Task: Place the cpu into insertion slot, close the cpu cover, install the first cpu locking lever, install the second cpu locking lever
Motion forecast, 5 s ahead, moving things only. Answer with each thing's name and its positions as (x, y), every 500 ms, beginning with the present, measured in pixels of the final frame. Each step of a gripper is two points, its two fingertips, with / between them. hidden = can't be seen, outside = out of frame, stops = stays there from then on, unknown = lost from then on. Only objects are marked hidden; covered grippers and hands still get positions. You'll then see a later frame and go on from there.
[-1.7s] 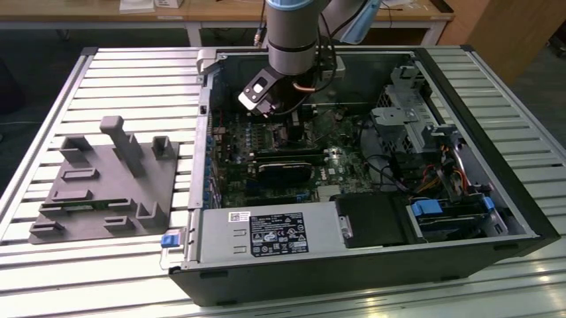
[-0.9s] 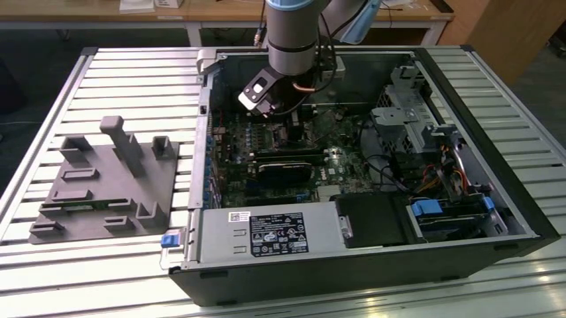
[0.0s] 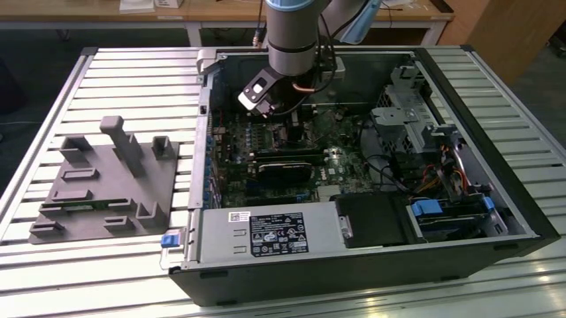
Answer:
gripper: (293, 148)/(291, 133) (294, 148)/(291, 133) (294, 148)/(291, 133) (294, 148)/(291, 133) (294, 149)/(291, 131) (294, 148)/(291, 130) (295, 145)/(291, 127) (295, 145)/(291, 127) (294, 143)/(292, 130) (293, 139)/(293, 134) (293, 137)/(293, 136)

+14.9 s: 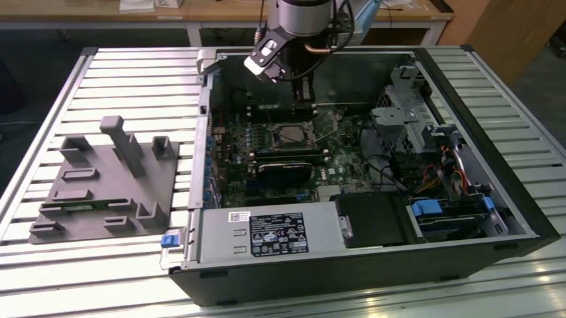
gripper: (301, 119)/(301, 119) (303, 119)/(303, 119) (305, 119)/(305, 119) (307, 119)/(307, 119) (309, 119)/(309, 119) (313, 119)/(313, 118) (319, 118)/(319, 118) (326, 118)/(326, 118) (334, 117)/(334, 117) (341, 117)/(341, 117) (344, 119)/(344, 119)

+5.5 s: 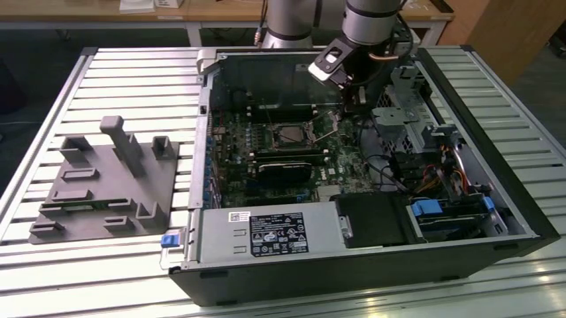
gripper: (345, 121)/(345, 121) (344, 124)/(344, 124) (343, 126)/(343, 126) (343, 126)/(343, 126) (343, 126)/(343, 126) (341, 126)/(341, 126) (339, 127)/(339, 126) (336, 127)/(336, 127) (333, 127)/(333, 127) (331, 127)/(331, 127) (328, 127)/(328, 127)

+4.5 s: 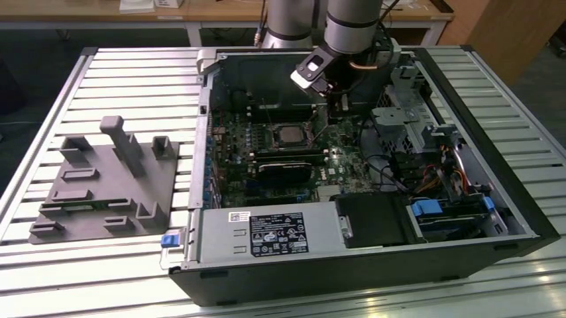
metal CPU locking lever: (320, 132) (318, 131) (315, 131) (311, 130) (308, 130) (304, 130) (301, 131) stops
gripper: (331, 127)/(331, 127) (328, 127)/(328, 127) (324, 128)/(324, 127) (318, 128)/(318, 128) (312, 128)/(312, 128) (306, 129)/(306, 128) (299, 129)/(299, 129) (294, 129)/(294, 129) stops

